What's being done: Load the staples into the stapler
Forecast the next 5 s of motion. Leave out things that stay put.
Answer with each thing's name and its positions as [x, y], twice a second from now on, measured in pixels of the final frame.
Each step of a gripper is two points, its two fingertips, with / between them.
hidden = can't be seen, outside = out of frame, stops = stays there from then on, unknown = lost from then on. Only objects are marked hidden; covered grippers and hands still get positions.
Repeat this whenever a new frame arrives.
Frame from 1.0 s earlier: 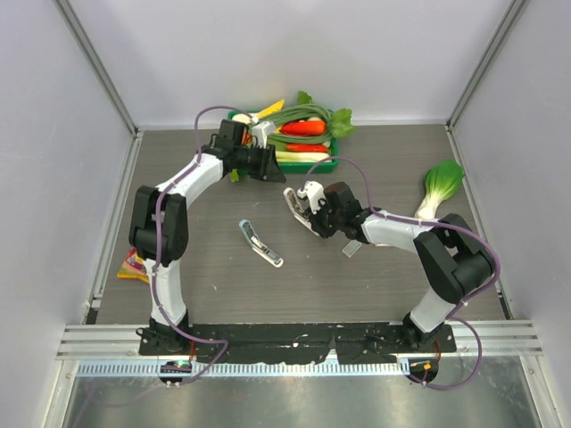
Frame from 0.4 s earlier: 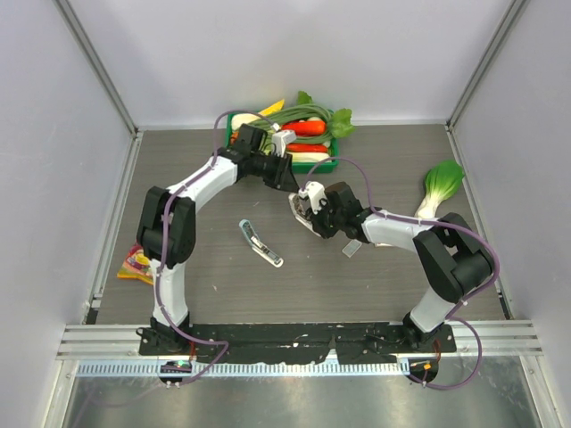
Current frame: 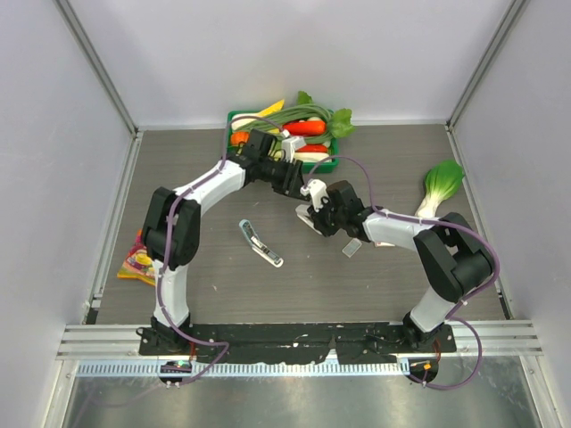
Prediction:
robot's left gripper: [305, 196]/[310, 198] [284, 188]/[297, 192] [266, 181]/[279, 185] [253, 173]/[267, 177] [233, 192]/[248, 197] [223, 207]/[237, 211] [224, 211]/[237, 215] [225, 212]/[237, 215] [228, 214]/[237, 217] [233, 224]/[239, 226] [244, 225]/[249, 226]
robot's right gripper: [316, 226]/[320, 223] [320, 224]/[323, 221] [318, 229]/[325, 222] [320, 222]/[329, 212] [301, 237]/[308, 225] [274, 259]/[280, 246] [271, 258]/[279, 245] [272, 260]/[278, 250] [275, 258]/[278, 253] stops

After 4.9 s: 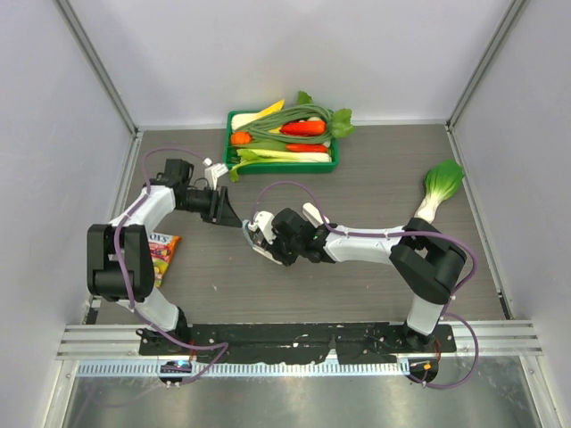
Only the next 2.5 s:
robot's left gripper: [237, 223]/[243, 224] [252, 232]/[256, 234] [249, 236]/[256, 240] [240, 231]/[247, 234] [222, 213]/[235, 224] [181, 178]/[211, 194]
robot's right gripper: [276, 257]/[279, 252] [276, 256]/[279, 251] [277, 255]/[279, 250] [274, 252]/[280, 241] [286, 247]/[297, 221] [351, 182]/[378, 162]

